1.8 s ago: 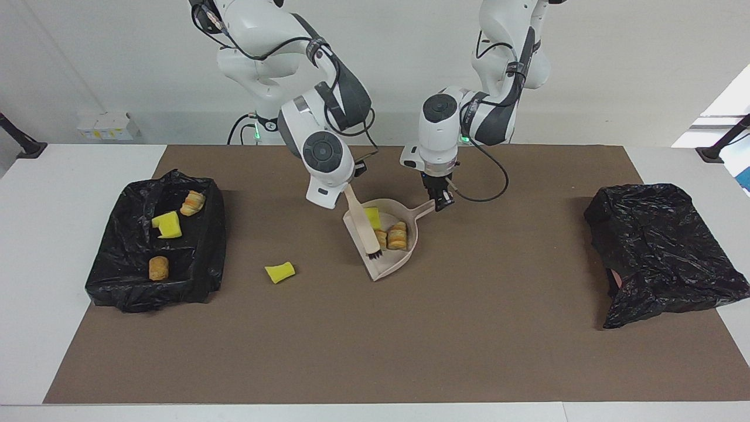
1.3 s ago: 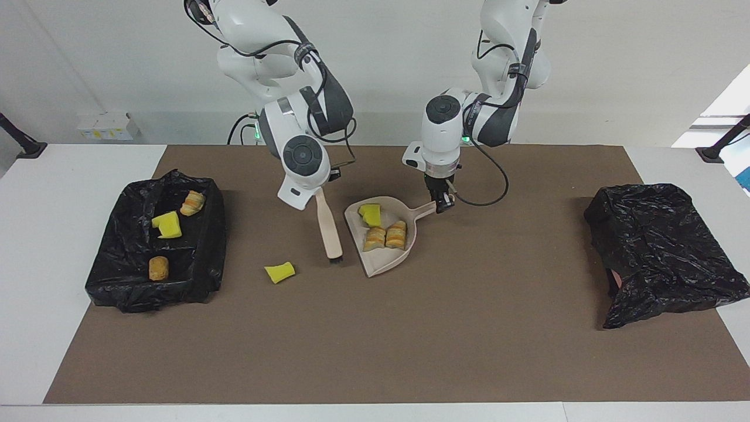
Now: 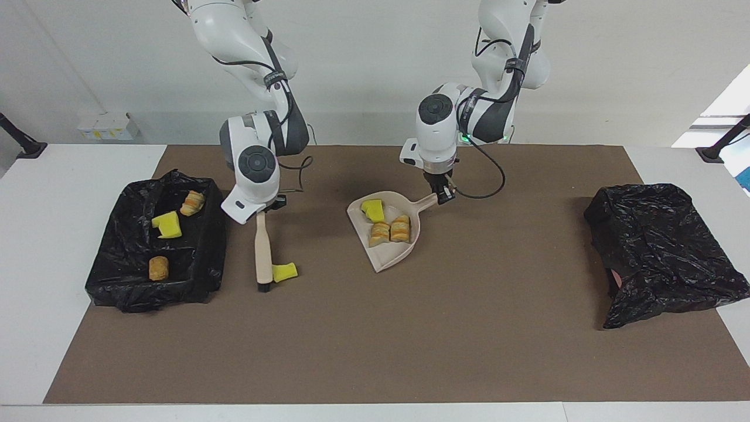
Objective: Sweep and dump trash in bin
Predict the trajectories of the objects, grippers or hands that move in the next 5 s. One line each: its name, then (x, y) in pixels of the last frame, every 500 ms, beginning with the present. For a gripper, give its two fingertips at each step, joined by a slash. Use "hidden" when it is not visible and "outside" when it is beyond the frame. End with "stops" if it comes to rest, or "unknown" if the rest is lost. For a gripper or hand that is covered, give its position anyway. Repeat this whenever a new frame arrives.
beige hand brush: (262, 250) (337, 223) (350, 218) (352, 212) (354, 203) (354, 194) (366, 183) (380, 173) (383, 174) (378, 175) (374, 176)
beige dustpan: (388, 229) (388, 229) (386, 230) (394, 235) (402, 238) (417, 242) (478, 242) (533, 236) (595, 222) (663, 208) (693, 222)
yellow sponge piece: (285, 272) (362, 250) (376, 251) (376, 254) (385, 257) (400, 262) (464, 266) (520, 258) (581, 242) (647, 228) (669, 247)
yellow sponge piece: (373, 210) (373, 210) (372, 211) (379, 216) (387, 218) (400, 220) (459, 220) (513, 213) (574, 199) (640, 185) (666, 201)
small croissant: (380, 234) (383, 234) (382, 239) (388, 246) (396, 248) (411, 252) (472, 254) (529, 248) (589, 233) (655, 218) (681, 236)
striped bread piece: (400, 229) (402, 228) (400, 230) (406, 237) (414, 240) (430, 243) (491, 246) (546, 240) (607, 227) (677, 211) (706, 224)
robot's left gripper: (436, 196)/(441, 203) (436, 197)/(441, 205) (436, 204)/(440, 211) (445, 213)/(449, 221) (452, 217)/(456, 225) (480, 219)/(484, 228) (541, 220)/(547, 230) (601, 214)/(608, 224) (668, 198)/(675, 207) (741, 181)/(749, 191) outside
robot's right gripper: (255, 211)/(264, 211) (325, 190)/(333, 187) (331, 186)/(339, 184) (331, 180)/(340, 178) (333, 171)/(341, 169) (339, 162)/(347, 161) (354, 153)/(362, 152) (372, 146)/(379, 145) (375, 147)/(382, 147) (371, 146)/(379, 147) (367, 149)/(375, 148)

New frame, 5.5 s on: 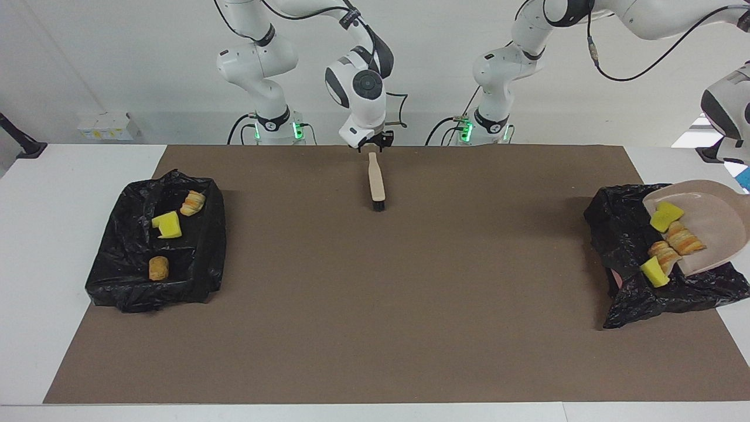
beige dustpan: (707, 226) (726, 211) (688, 224) (625, 240) (572, 254) (516, 260) (457, 261) (393, 267) (380, 273) stops
striped bread piece: (683, 239) (668, 237) (648, 239) stops
robot's left gripper: outside outside outside (689, 182)/(700, 192) (621, 193)/(634, 200) (539, 196)/(552, 199) (454, 190)/(466, 193) (391, 208)/(402, 209) (380, 219)/(396, 221) (405, 213)/(440, 214) (488, 223)/(524, 222)
robot's right gripper: (361, 151)/(380, 150) (345, 165)/(374, 166) (321, 170)/(353, 168) (295, 164)/(331, 162) (239, 158)/(280, 161) (202, 158)/(246, 161) stops

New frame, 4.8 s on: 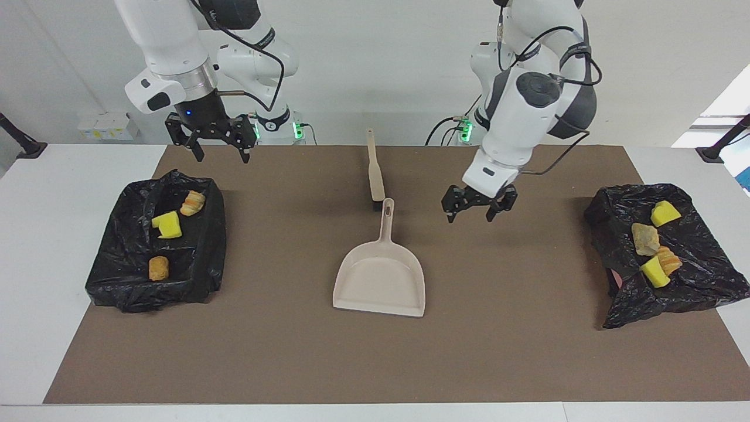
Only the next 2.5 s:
robot's left gripper: (451, 220)/(486, 219) (523, 222)/(559, 221) (575, 207)/(612, 209) (577, 199)/(616, 201) (579, 170)/(619, 172) (577, 165)/(617, 166)

